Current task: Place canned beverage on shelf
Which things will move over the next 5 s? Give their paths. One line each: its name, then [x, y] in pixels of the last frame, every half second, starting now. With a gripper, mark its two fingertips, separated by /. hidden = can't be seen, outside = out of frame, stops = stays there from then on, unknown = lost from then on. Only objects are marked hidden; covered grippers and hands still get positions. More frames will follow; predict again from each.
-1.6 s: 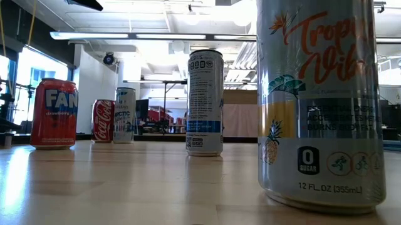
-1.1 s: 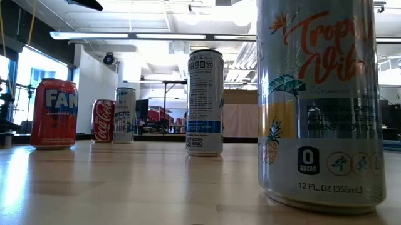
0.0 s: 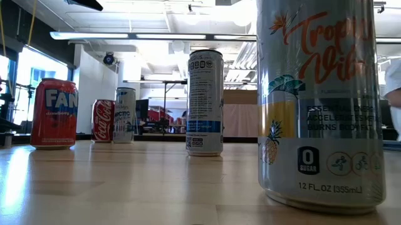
robot's right gripper: [297, 44]/[317, 52] [302, 30]/[318, 46] [290, 30]/[298, 43] [298, 40]/[309, 45] [302, 46]/[315, 49] [277, 32]/[297, 39] [286, 29]/[313, 38] [279, 26]/[305, 38] [287, 33]/[311, 42] [311, 46]/[337, 41] [311, 30]/[339, 23]

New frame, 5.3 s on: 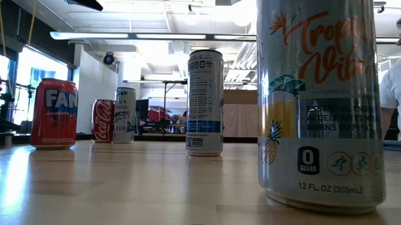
robot's right gripper: [306, 30]/[332, 26] [300, 43]/[326, 50] [294, 37]/[318, 48] [290, 31]/[316, 45] [290, 28]/[314, 44] [290, 25]/[311, 43] [290, 31]/[311, 47] [283, 43]/[307, 56] [282, 47]/[308, 56] [286, 48]/[314, 56] [286, 48]/[314, 56]

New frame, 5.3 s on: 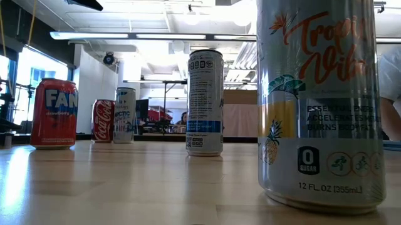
robot's right gripper: [290, 55]/[319, 60] [293, 66]/[322, 70] [287, 75]/[315, 79] [289, 77]/[315, 80] [295, 77]/[315, 79] [297, 76]/[313, 79] [298, 75]/[311, 79] [300, 72]/[309, 77] [301, 72]/[307, 77] stops

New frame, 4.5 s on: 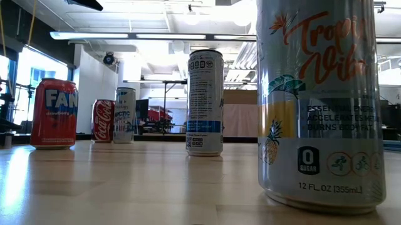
robot's right gripper: [301, 71]/[306, 76] [301, 71]/[305, 76] [300, 70]/[305, 76] [299, 71]/[305, 78] [300, 73]/[307, 80] [299, 73]/[309, 82] [297, 64]/[313, 74] [292, 52]/[319, 60] [291, 65]/[326, 70] [293, 73]/[327, 81] [289, 82]/[322, 94]

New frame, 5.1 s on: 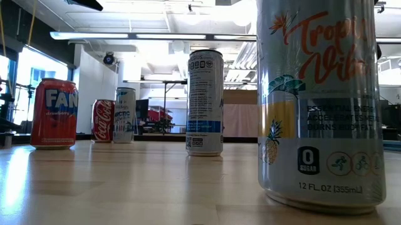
robot's right gripper: [289, 81]/[321, 93] [286, 80]/[317, 85] [285, 74]/[314, 78] [284, 76]/[312, 80] [285, 77]/[313, 80] [287, 79]/[312, 81] [289, 79]/[312, 81] [290, 80]/[311, 81] [299, 78]/[320, 77] [303, 72]/[324, 71] [301, 73]/[322, 74]

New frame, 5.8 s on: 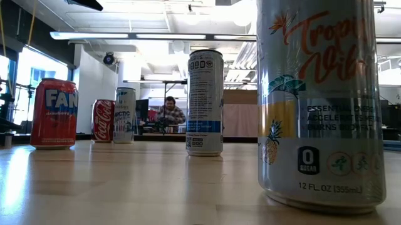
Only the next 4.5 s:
robot's right gripper: [301, 78]/[322, 79] [302, 78]/[324, 80] [301, 81]/[323, 83] [293, 86]/[314, 85] [292, 87]/[313, 86] [292, 88]/[313, 87] [296, 89]/[317, 88] [296, 89]/[317, 88] [295, 91]/[317, 91] [291, 92]/[318, 92]

